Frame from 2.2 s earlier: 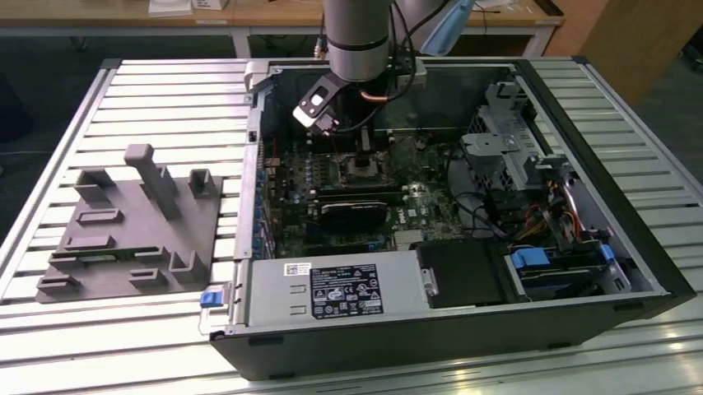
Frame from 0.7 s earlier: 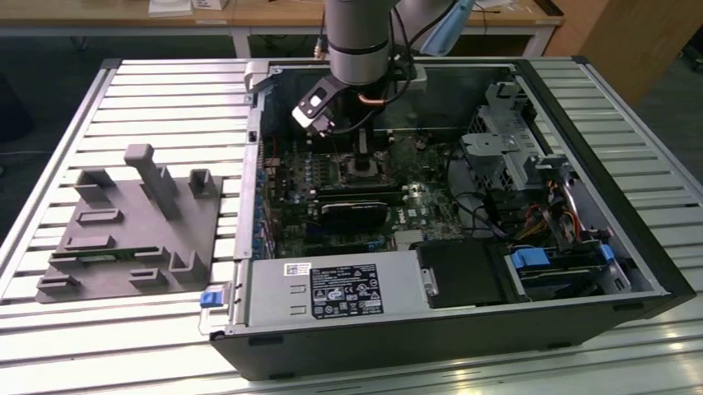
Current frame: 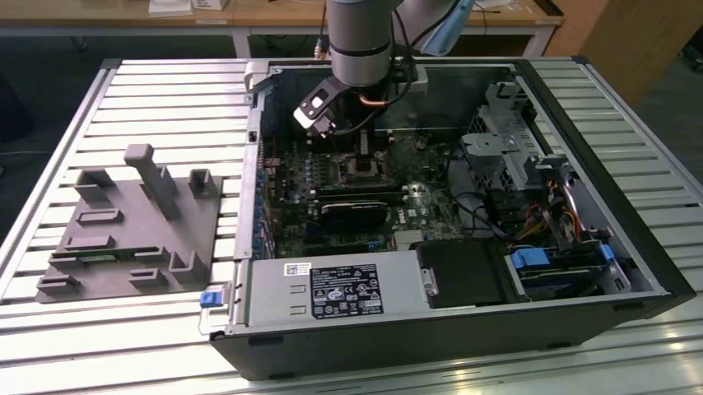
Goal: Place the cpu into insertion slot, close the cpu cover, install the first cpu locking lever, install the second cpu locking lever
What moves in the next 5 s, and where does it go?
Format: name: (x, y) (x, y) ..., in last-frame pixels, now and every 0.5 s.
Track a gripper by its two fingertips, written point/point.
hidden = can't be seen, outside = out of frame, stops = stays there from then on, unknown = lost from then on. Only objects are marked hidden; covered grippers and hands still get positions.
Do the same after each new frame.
gripper: (364, 175)/(364, 174) (364, 175)/(364, 175) (365, 175)/(365, 174) (365, 172)/(365, 172) (365, 167)/(365, 167) (366, 162)/(366, 162) (366, 158)/(366, 157) stops

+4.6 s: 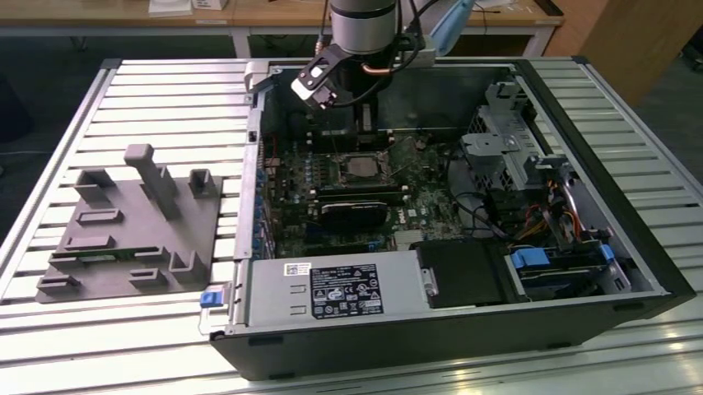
gripper: (366, 157)/(366, 157) (369, 157)/(369, 157) (374, 157)/(374, 156) (380, 156)/(380, 156) (385, 156)/(385, 156) (385, 154)/(385, 154) (386, 151)/(386, 151) (386, 151)/(386, 151) (391, 150)/(391, 150) (401, 150)/(401, 150) (412, 149)/(412, 149)

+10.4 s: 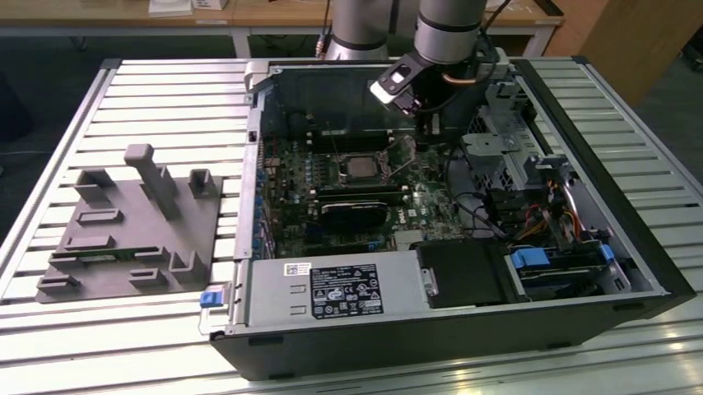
gripper: (419, 156)/(419, 156) (416, 156)/(416, 156) (413, 156)/(413, 156) (410, 156)/(410, 156) (408, 156)/(408, 156) (405, 157)/(405, 156) (404, 157)/(404, 156) (402, 157)/(402, 156) (398, 157)/(398, 157) stops

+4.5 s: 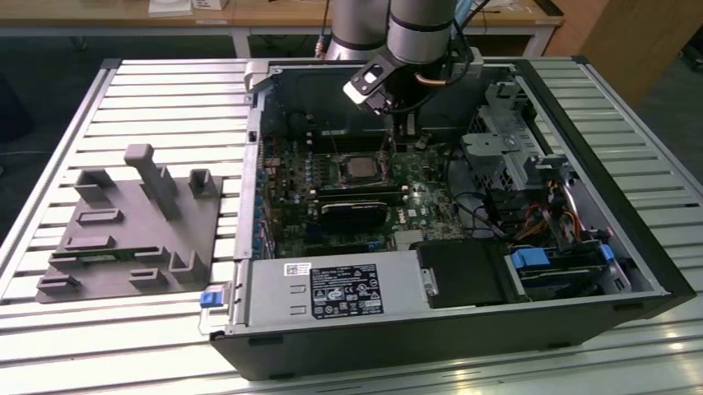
metal CPU socket cover: (388, 150) (387, 150) (387, 150) (386, 150) (372, 161) (364, 168) stops
gripper: (398, 157)/(398, 157) (394, 157)/(394, 157) (394, 157)/(394, 157) (393, 157)/(393, 157) (388, 158)/(388, 157) (386, 158)/(386, 158) (381, 159)/(381, 159) stops

